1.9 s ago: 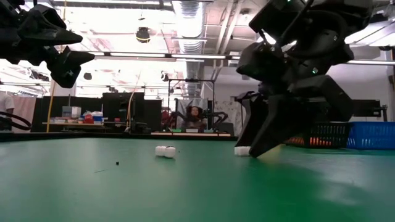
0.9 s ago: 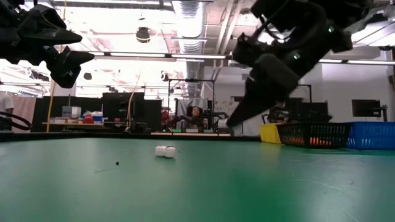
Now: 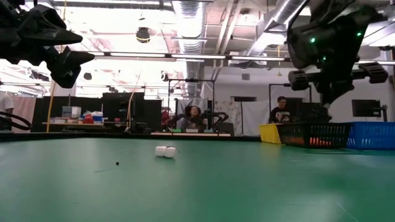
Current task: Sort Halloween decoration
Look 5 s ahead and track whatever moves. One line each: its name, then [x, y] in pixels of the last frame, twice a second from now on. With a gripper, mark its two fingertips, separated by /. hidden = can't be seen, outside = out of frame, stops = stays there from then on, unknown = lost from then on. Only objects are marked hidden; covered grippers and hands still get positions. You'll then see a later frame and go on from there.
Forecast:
small white skull decoration: [327, 105] [339, 114] hidden hidden hidden hidden hidden hidden hidden hidden hidden
black plastic basket: [314, 135] [314, 135] [314, 135] [292, 135] [271, 134] [255, 134] [258, 134] [262, 134] [272, 134] [281, 134] [296, 134]
robot's right gripper: [325, 102]/[328, 102] [338, 113]/[343, 112] [332, 115]/[348, 110] [263, 121]/[276, 122] [209, 84]/[218, 94] [198, 84]/[203, 85] [189, 125]/[189, 125] [225, 131]/[225, 131] [248, 127]/[248, 127] [233, 120]/[233, 120] [280, 134]/[280, 134]

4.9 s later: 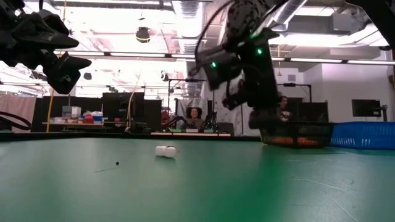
small white skull decoration: [165, 152] [165, 152] [165, 152] [165, 152] [165, 152] [165, 152] [165, 152] [165, 152] [165, 152] [182, 115] hidden
black plastic basket: [296, 134] [300, 134] [306, 135] [310, 135] stops
robot's right gripper: [274, 132]/[274, 132] [269, 136]/[269, 135] [272, 135]/[272, 135] [275, 132]/[275, 132] [190, 69]/[191, 69] [168, 109]/[183, 109] [148, 115]/[171, 115] [156, 160]/[180, 157] [162, 161]/[166, 161] [165, 117]/[169, 117] [222, 71]/[225, 71]

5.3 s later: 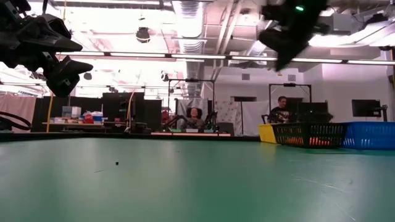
robot's left gripper: [93, 66]/[84, 49] [93, 66]/[85, 50] [95, 67]/[89, 51] [95, 67]/[88, 50] [95, 5]/outside [83, 2]/outside [88, 28]/[74, 12] [93, 54]/[81, 41] [97, 56]/[89, 42] [95, 56]/[86, 40] [95, 56]/[86, 40]
robot's right gripper: [278, 68]/[280, 67] [339, 97]/[344, 96] [337, 106]/[354, 100] [237, 50]/[244, 56] outside outside/[283, 15] [308, 26]/[305, 41] [306, 53]/[305, 66] [306, 60]/[305, 70] stops

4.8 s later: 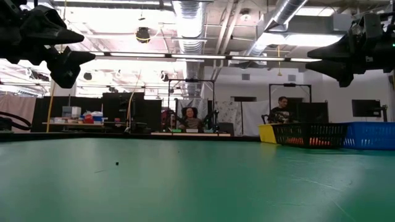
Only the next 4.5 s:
robot's left gripper: [95, 56]/[86, 40] [95, 56]/[86, 40] [96, 57]/[87, 41] [101, 70]/[95, 57] [101, 79]/[95, 66] [101, 79]/[95, 66] [100, 85]/[95, 74] stops

